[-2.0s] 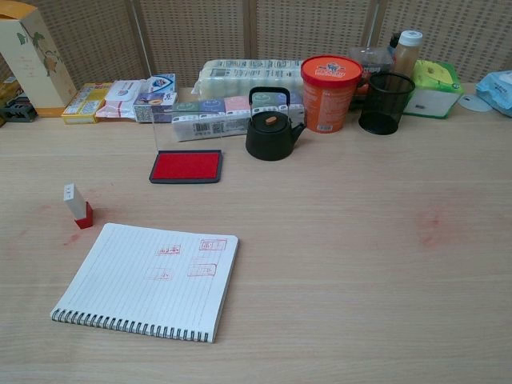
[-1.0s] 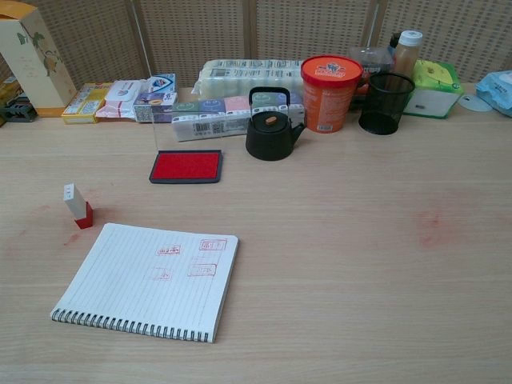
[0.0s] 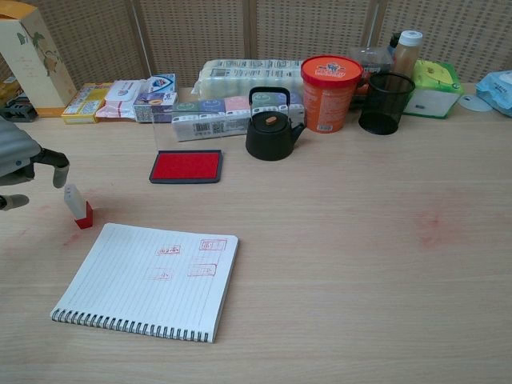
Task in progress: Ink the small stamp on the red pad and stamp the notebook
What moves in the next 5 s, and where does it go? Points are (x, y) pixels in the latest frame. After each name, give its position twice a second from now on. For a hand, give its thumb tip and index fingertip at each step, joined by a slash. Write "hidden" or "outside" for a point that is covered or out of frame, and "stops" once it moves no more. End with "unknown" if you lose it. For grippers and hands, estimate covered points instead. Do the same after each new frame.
small white and red stamp: (78, 206) (78, 206) (78, 206) (82, 206) (80, 206) (84, 184) (133, 125) (175, 138) (185, 147) (186, 151) (186, 152)
grey robot hand: (26, 200)/(58, 185) (46, 192)/(75, 179) (61, 194)/(89, 182) (69, 193)/(92, 188) (66, 195)/(81, 196) (70, 173)/(84, 174) (120, 114)/(134, 113) (168, 126)/(178, 128) (178, 136)/(189, 137) (180, 142)/(191, 144) (181, 144)/(191, 147)

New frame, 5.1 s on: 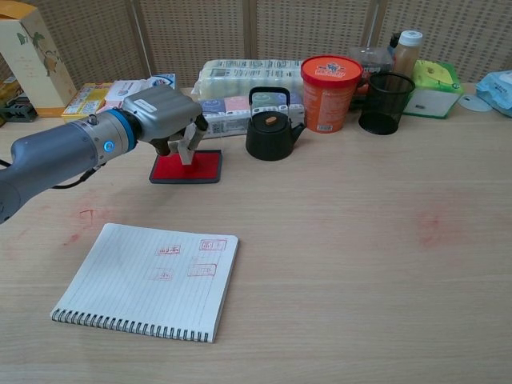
small white and red stamp: (186, 152) (186, 152) (183, 132) (158, 143) (98, 210) (113, 230) (127, 236) (129, 236) (127, 227) (117, 217) (110, 235)
grey robot hand: (181, 145)/(191, 148) (180, 145)/(191, 148) (176, 119)/(187, 121) (146, 131)/(161, 133) (84, 197)/(100, 201) (99, 218)/(115, 222) (114, 226)/(131, 229) (116, 230)/(134, 232) (114, 220)/(132, 222) (102, 209)/(121, 212) (95, 225)/(115, 229)

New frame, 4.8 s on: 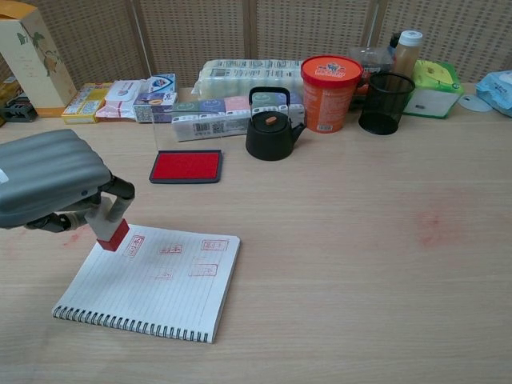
small white and red stamp: (107, 224) (115, 250) (121, 265) (123, 268) (121, 240) (92, 197) (79, 190) (78, 203) (87, 215) (97, 224) (104, 230)
grey robot hand: (91, 215)/(112, 218) (101, 240)/(120, 244) (108, 257)/(127, 261) (110, 261)/(129, 266) (105, 233)/(126, 236) (74, 189)/(96, 190) (62, 182)/(83, 183) (63, 195)/(82, 196) (73, 206)/(92, 208) (84, 216)/(102, 218) (91, 223)/(109, 225)

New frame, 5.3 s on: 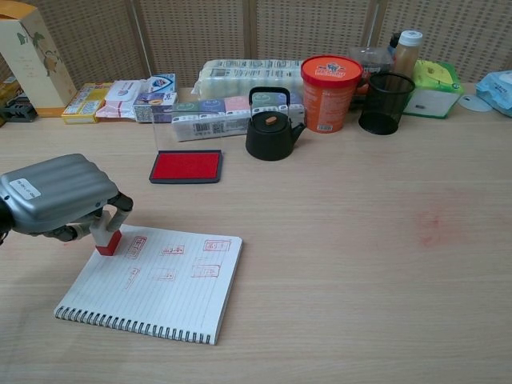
small white and red stamp: (106, 233) (106, 233) (105, 233) (85, 193) (60, 171) (60, 189) (66, 198) (69, 200) (72, 203) stops
grey robot hand: (94, 227)/(111, 229) (94, 227)/(112, 229) (92, 228)/(110, 230) (71, 186)/(90, 187) (45, 163)/(64, 162) (48, 181)/(64, 182) (53, 190)/(69, 188) (55, 193)/(70, 188) (51, 192)/(60, 184) (33, 175)/(46, 157) (12, 150)/(36, 121)

